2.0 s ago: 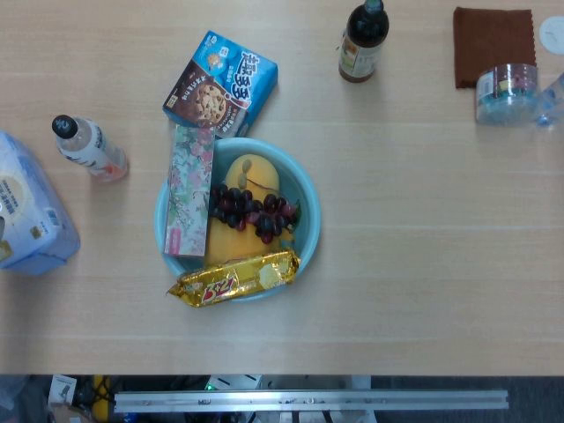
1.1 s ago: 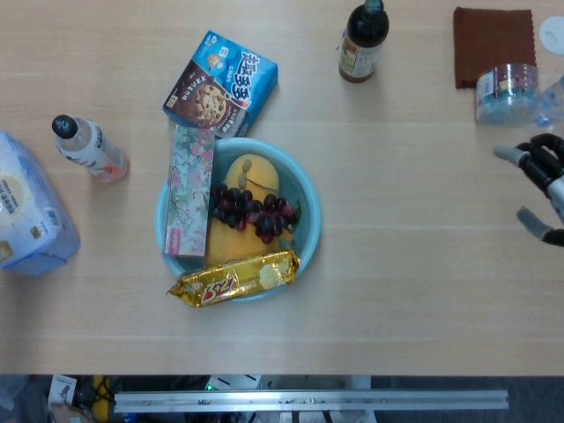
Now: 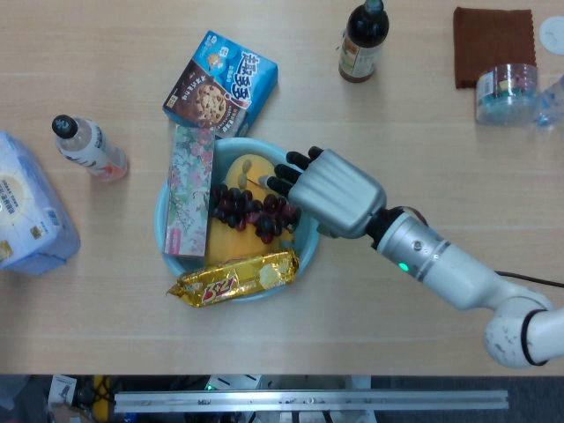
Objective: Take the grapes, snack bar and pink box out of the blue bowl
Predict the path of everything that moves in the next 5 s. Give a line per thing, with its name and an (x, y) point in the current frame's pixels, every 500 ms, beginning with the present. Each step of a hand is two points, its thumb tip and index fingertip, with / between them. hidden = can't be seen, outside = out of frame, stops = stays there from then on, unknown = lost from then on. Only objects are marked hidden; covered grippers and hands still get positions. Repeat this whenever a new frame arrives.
purple grape bunch: (253, 211) (245, 211) (242, 211) (256, 212) (274, 207) (330, 151) (396, 125) (402, 130) stops
pink floral box: (189, 191) (185, 190) (182, 189) (187, 188) (202, 182) stops
light blue bowl: (238, 219) (237, 219) (237, 219) (241, 219) (248, 220) stops
right robot hand: (317, 228)/(261, 181) (276, 231)/(219, 187) (258, 231)/(214, 197) (256, 227)/(229, 209) (275, 220)/(241, 198) (330, 167)/(300, 134) (403, 136)/(371, 78) (402, 168)/(350, 89) (343, 259)/(270, 195) (312, 306)/(229, 255) (287, 306)/(224, 264)

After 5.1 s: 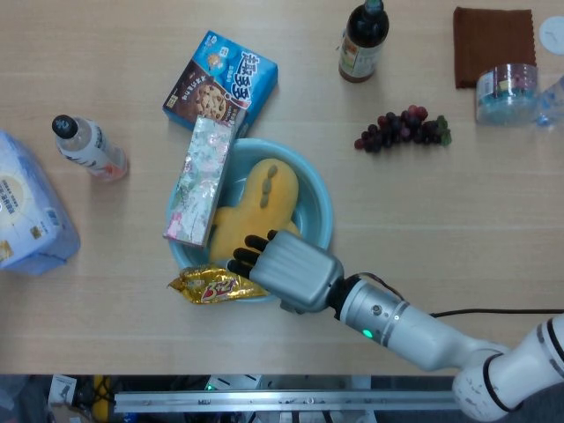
gold-wrapped snack bar: (239, 280) (253, 269) (354, 173) (427, 167) (450, 176) stops
pink floral box: (200, 182) (199, 182) (199, 182) (199, 182) (199, 182) (199, 182) (199, 182) (199, 182) (199, 182) (202, 183) (211, 185)
left robot hand: outside outside outside outside outside outside (33, 245)/(41, 176) (106, 259)/(140, 202) (141, 249)/(189, 206) (147, 237)/(196, 201) (169, 239)/(217, 206)
right robot hand: (282, 304)/(225, 264) (287, 283)/(244, 248) (383, 194)/(349, 149) (453, 188)/(426, 143) (480, 195)/(450, 149) (490, 185)/(452, 122) (487, 148)/(455, 68) (511, 141)/(488, 54) (527, 144)/(508, 56) (534, 146)/(516, 58) (540, 148)/(524, 60)

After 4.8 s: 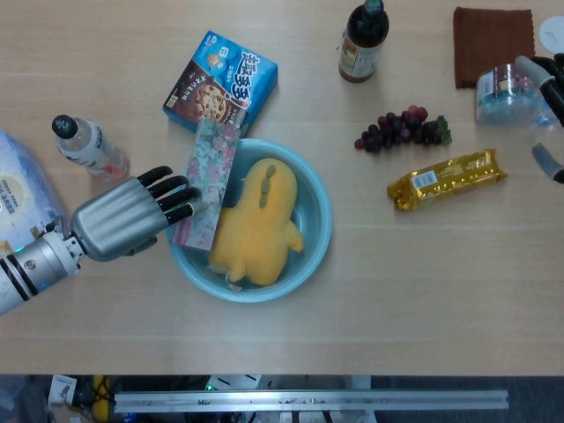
pink floral box: (206, 184) (219, 186) (226, 191) (214, 196) (215, 197) (215, 196) (215, 196) (216, 194) (200, 194) (185, 192) (159, 182)
left robot hand: (159, 237)/(205, 205) (185, 241)/(234, 207) (217, 250)/(269, 217) (216, 251)/(271, 213) (175, 244)/(235, 206) (182, 241)/(239, 223) (186, 241)/(243, 230) (187, 239)/(231, 233) (184, 240)/(223, 239) (180, 239)/(219, 239) (161, 233)/(203, 230)
right robot hand: (535, 147)/(517, 60) (548, 150)/(534, 61) (556, 152)/(544, 62) (559, 153)/(548, 62) (555, 154)/(544, 65) (558, 155)/(548, 64) (559, 155)/(550, 64) (562, 155)/(554, 63) (562, 156)/(554, 63) (560, 155)/(553, 62) (557, 153)/(550, 62)

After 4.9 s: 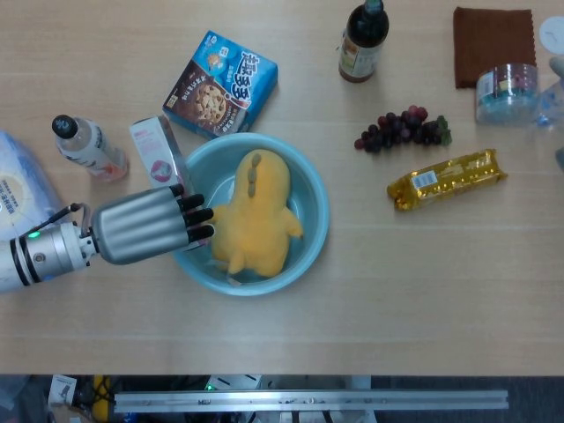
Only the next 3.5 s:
pink floral box: (170, 183) (115, 178) (96, 199) (105, 195) (126, 193) (164, 197) (159, 195) (159, 195)
clear drink bottle with black cap: (92, 149) (91, 149) (57, 169) (63, 170) (74, 169) (105, 160) (121, 156) (122, 156)
left robot hand: (170, 234)/(212, 232) (123, 229)/(165, 224) (107, 249)/(151, 243) (118, 245)/(158, 238) (129, 240)/(168, 229) (127, 221)/(168, 191) (69, 191)/(95, 134) (9, 175)/(11, 106)
right robot hand: (558, 153)/(552, 62) (552, 153)/(543, 63) (549, 154)/(539, 66) (555, 156)/(548, 66) (560, 157)/(556, 66) (562, 157)/(560, 65) outside outside

